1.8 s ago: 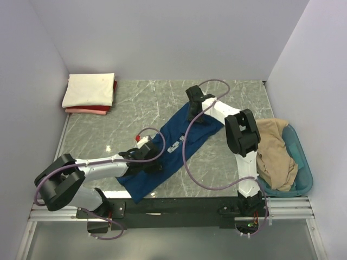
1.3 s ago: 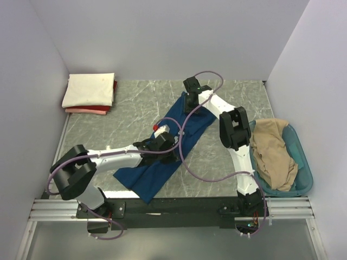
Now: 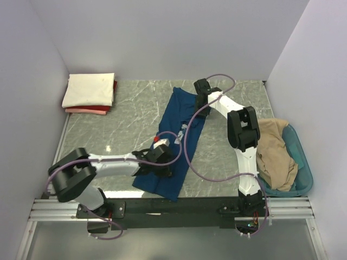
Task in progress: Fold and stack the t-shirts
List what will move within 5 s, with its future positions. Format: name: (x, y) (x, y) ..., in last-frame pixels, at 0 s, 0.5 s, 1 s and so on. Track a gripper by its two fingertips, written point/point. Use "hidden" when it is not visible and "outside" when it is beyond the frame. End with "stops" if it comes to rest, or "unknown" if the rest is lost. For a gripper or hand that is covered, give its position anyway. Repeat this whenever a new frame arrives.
dark blue t-shirt: (172, 144) (185, 138) stops
robot's left gripper: (170, 174)/(171, 174) (192, 169)/(193, 169) (187, 158)/(191, 157) (169, 159)/(174, 159) (171, 165)/(176, 165) (163, 171)/(168, 171) (158, 174)/(164, 174) (157, 177)/(162, 177) stops
robot's right gripper: (196, 117)/(200, 118) (199, 108)/(202, 108) (202, 100)/(206, 101) (203, 129)/(206, 130) (189, 169)/(193, 169) (190, 180)/(193, 179) (190, 177)/(195, 176) (192, 177)/(193, 177) (195, 177)/(195, 177) (201, 177)/(201, 177) (198, 176)/(198, 176)

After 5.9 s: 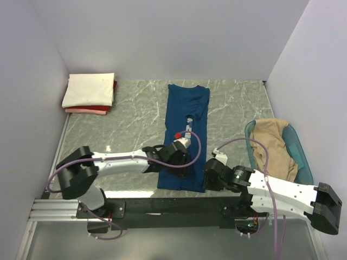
robot's left gripper: (181, 173)/(187, 175) (187, 178)/(193, 181) (191, 178)/(191, 178) (189, 177)/(189, 177) (186, 181)/(186, 181) (189, 184)/(189, 184) (196, 180)/(196, 180) (208, 175)/(208, 175) (189, 183)/(189, 183) (183, 179)/(187, 179) (167, 180)/(170, 179)
robot's right gripper: (202, 185)/(206, 186) (200, 187)/(204, 187) (200, 188)/(203, 188) (203, 188)/(203, 188) (207, 189)/(207, 189) (207, 186)/(212, 187) (209, 181)/(214, 182) (214, 178)/(218, 180) (210, 178)/(215, 180) (205, 182)/(210, 183) (199, 180)/(204, 181)

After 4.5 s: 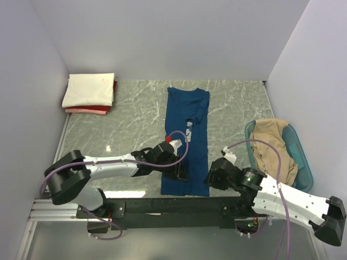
dark blue t-shirt: (187, 142) (187, 142) (187, 142) (187, 142) (187, 142) (187, 142) (187, 142) (187, 144) (187, 134) (187, 125) (187, 122)
robot's left gripper: (183, 179)/(187, 179) (167, 180)/(170, 179) (159, 183)/(164, 183) (159, 187)/(164, 186) (160, 189)/(164, 188) (160, 189)/(164, 189) (163, 190)/(163, 190) (164, 193)/(164, 193) (170, 164)/(170, 164) (172, 134)/(172, 134) (170, 123)/(170, 123)
robot's right gripper: (205, 182)/(210, 183) (199, 180)/(204, 181) (190, 180)/(191, 180) (188, 185)/(190, 185) (193, 180)/(199, 181) (205, 189)/(210, 191) (203, 192)/(205, 193) (206, 194)/(206, 194) (203, 165)/(203, 165) (207, 138)/(207, 138) (206, 128)/(206, 128)

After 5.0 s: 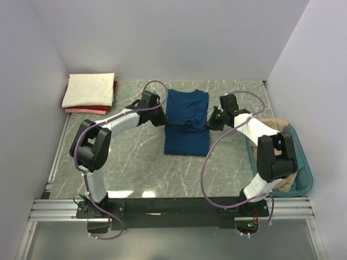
robot's left gripper: (170, 122)/(170, 122) (165, 119)/(170, 116) (174, 129)/(174, 129) (180, 126)/(180, 126) (171, 114)/(175, 112) (179, 118)/(179, 118) (177, 122)/(177, 122) (173, 121)/(173, 121) (173, 121)/(173, 121) (166, 110)/(167, 110) (165, 133)/(166, 132)
robot's right gripper: (205, 127)/(205, 127) (203, 124)/(208, 127) (200, 129)/(203, 130) (197, 129)/(199, 130) (196, 120)/(198, 121) (200, 116)/(202, 117) (193, 121)/(195, 122) (194, 123)/(196, 124) (199, 122)/(201, 123) (205, 117)/(207, 118) (206, 125)/(207, 127)

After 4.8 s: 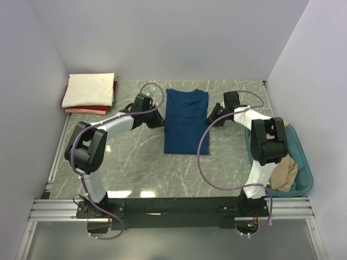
dark blue t-shirt: (187, 122) (187, 122) (187, 122) (187, 122) (187, 122) (187, 122) (187, 122) (185, 132) (182, 138) (179, 141) (178, 136)
robot's left gripper: (166, 125)/(166, 124) (163, 137)/(165, 137) (164, 147)/(168, 145) (165, 150)/(168, 149) (160, 151)/(165, 149) (160, 153)/(166, 150) (166, 150)/(169, 149) (165, 158)/(165, 158) (161, 180)/(161, 180) (160, 163)/(160, 163) (158, 134)/(158, 134)
robot's right gripper: (205, 123)/(207, 124) (207, 126)/(209, 127) (201, 146)/(203, 147) (199, 153)/(202, 154) (208, 155)/(212, 157) (207, 154)/(210, 156) (205, 152)/(207, 153) (208, 158)/(208, 158) (210, 176)/(210, 176) (211, 162)/(211, 162) (206, 131)/(206, 131)

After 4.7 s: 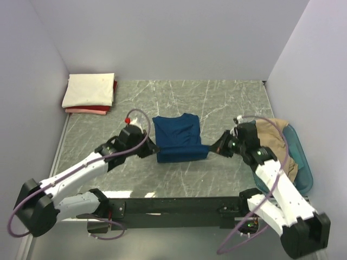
dark blue t-shirt: (178, 139) (178, 134) (176, 127) (174, 122) (174, 122) (174, 122) (174, 122) (174, 122) (174, 122) (169, 120) (155, 113)
robot's left gripper: (159, 149)/(159, 149) (156, 126)/(156, 126) (155, 115)/(155, 115) (144, 106)/(149, 101) (159, 111)/(160, 110) (156, 121)/(157, 121) (150, 117)/(155, 113) (145, 117)/(153, 112) (149, 125)/(158, 120) (160, 120)/(160, 120) (137, 108)/(137, 108)
robot's right gripper: (209, 148)/(209, 148) (201, 120)/(201, 120) (196, 110)/(196, 110) (202, 102)/(205, 104) (189, 118)/(192, 119) (193, 126)/(195, 127) (193, 127)/(195, 128) (193, 124)/(195, 125) (193, 120)/(195, 122) (191, 120)/(193, 121) (190, 124)/(192, 125)

